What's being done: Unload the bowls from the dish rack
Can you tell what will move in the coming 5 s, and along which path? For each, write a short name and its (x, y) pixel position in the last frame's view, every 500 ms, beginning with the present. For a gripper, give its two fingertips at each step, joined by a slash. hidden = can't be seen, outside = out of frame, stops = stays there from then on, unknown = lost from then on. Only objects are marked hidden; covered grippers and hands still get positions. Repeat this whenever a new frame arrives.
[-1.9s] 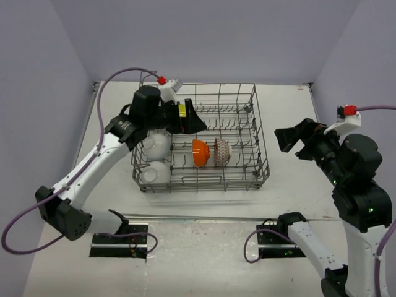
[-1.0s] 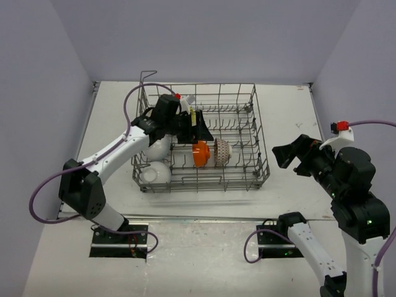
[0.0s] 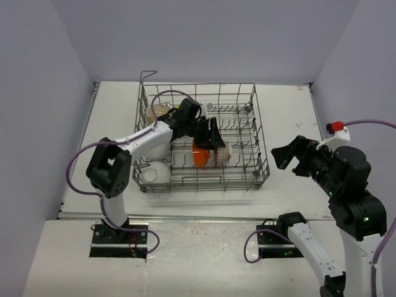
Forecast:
brown patterned bowl: (222, 152) (222, 152) (222, 152) (223, 153) (223, 152) (222, 152) (222, 151) (223, 149) (220, 137) (212, 116) (201, 96)
robot's left gripper: (216, 148)/(225, 146) (220, 147)/(227, 145) (222, 146)/(226, 145) (226, 148)/(227, 148) (225, 150)/(226, 149) (223, 150)/(223, 149) (222, 148)/(223, 147) (222, 146)/(223, 146) (227, 135)/(227, 135) (228, 133)/(228, 133) (199, 91)/(199, 91)
robot's right gripper: (274, 149)/(296, 153) (274, 151)/(296, 155) (274, 152)/(297, 155) (276, 153)/(299, 156) (275, 155)/(299, 158) (267, 153)/(289, 158) (261, 153)/(283, 160) (264, 157)/(280, 162) (265, 161)/(273, 163) (266, 160)/(266, 161) (265, 160)/(266, 160)

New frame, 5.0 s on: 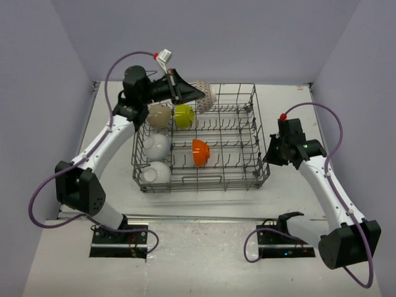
brown patterned bowl: (205, 97) (157, 92) (114, 107) (96, 128) (96, 133) (97, 137) stops
robot's left gripper: (204, 93)/(204, 93) (160, 86)/(161, 86) (122, 97)/(123, 97) (106, 121)/(107, 121) (112, 129)/(112, 129) (108, 132)/(109, 132) (105, 135)/(108, 133) (102, 137)/(113, 131) (114, 85)/(122, 79) (183, 115)/(192, 110) (180, 147)/(190, 143)

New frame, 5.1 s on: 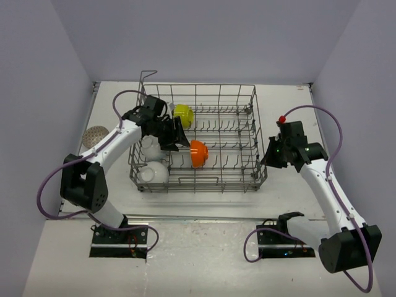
orange bowl with white interior: (199, 154) (199, 154) (199, 154) (199, 154) (202, 153) (202, 149) (209, 134) (204, 117) (153, 104) (119, 129) (92, 153)
robot's left gripper: (180, 149)/(189, 145) (186, 150)/(194, 146) (191, 148)/(197, 144) (196, 149)/(200, 147) (203, 149)/(203, 149) (206, 142)/(206, 141) (209, 129)/(209, 129) (211, 111)/(211, 111) (162, 98)/(162, 98) (114, 111)/(114, 111) (103, 145)/(103, 145)

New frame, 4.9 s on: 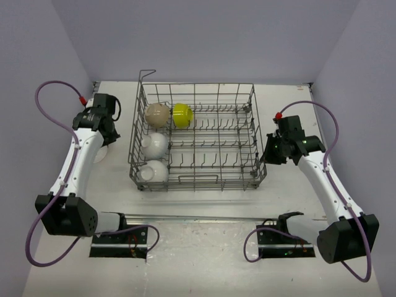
orange bowl with white interior: (93, 148) (89, 166) (90, 166) (90, 166) (90, 166) (90, 166) (90, 166) hidden hidden hidden hidden
robot's left gripper: (106, 142)/(106, 142) (101, 161)/(101, 160) (102, 161)/(103, 161) (99, 161)/(103, 159) (97, 149)/(106, 142) (109, 125)/(120, 113) (146, 86)/(155, 78) (175, 100)/(184, 93) (177, 98)/(187, 93) (176, 100)/(186, 94) (173, 105)/(184, 99)
robot's right gripper: (262, 161)/(262, 161) (262, 161)/(262, 161) (262, 161)/(262, 161) (262, 161)/(262, 161) (262, 161)/(262, 161) (262, 153)/(267, 154) (262, 151)/(268, 152) (259, 155)/(264, 156) (258, 154)/(263, 155) (264, 154)/(268, 155) (262, 157)/(262, 157)

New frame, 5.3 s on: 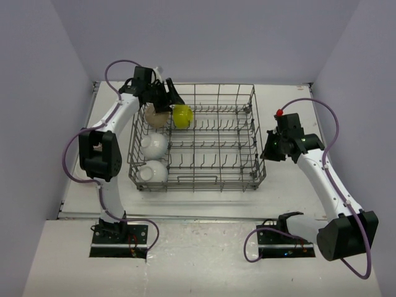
lime green bowl: (183, 116) (183, 116) (184, 114) (184, 107) (184, 100) (178, 89) (163, 71) (126, 84) (100, 114) (93, 156) (90, 170)
robot's left gripper: (173, 109)/(184, 103) (176, 112)/(184, 107) (184, 113)/(188, 110) (188, 102)/(188, 102) (189, 97)/(189, 97) (183, 86)/(183, 86) (172, 66)/(172, 66) (127, 64)/(127, 64) (109, 103)/(109, 103) (103, 147)/(103, 147) (98, 161)/(98, 161)

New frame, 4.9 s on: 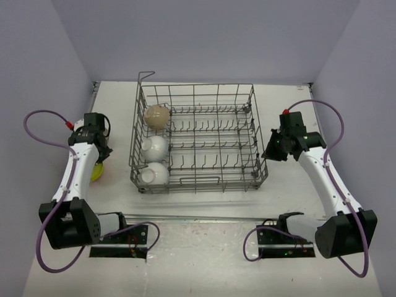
lime green bowl: (90, 170) (90, 171) (90, 168) (90, 166) (94, 166) (98, 164) (96, 165) stops
robot's left gripper: (99, 160)/(99, 160) (98, 163)/(98, 163) (99, 163)/(99, 163) (97, 160)/(98, 159) (91, 166)/(103, 158) (88, 167)/(105, 155) (83, 168)/(100, 154) (83, 160)/(101, 146) (100, 140)/(114, 125) (112, 123)/(122, 109) (113, 109)/(122, 98)
robot's right gripper: (265, 156)/(265, 156) (265, 156)/(265, 156) (265, 156)/(265, 156) (264, 152)/(269, 154) (264, 141)/(271, 143) (246, 132)/(254, 134) (228, 130)/(236, 131) (223, 134)/(231, 135) (187, 131)/(192, 132) (154, 106)/(159, 110) (156, 116)/(162, 120)

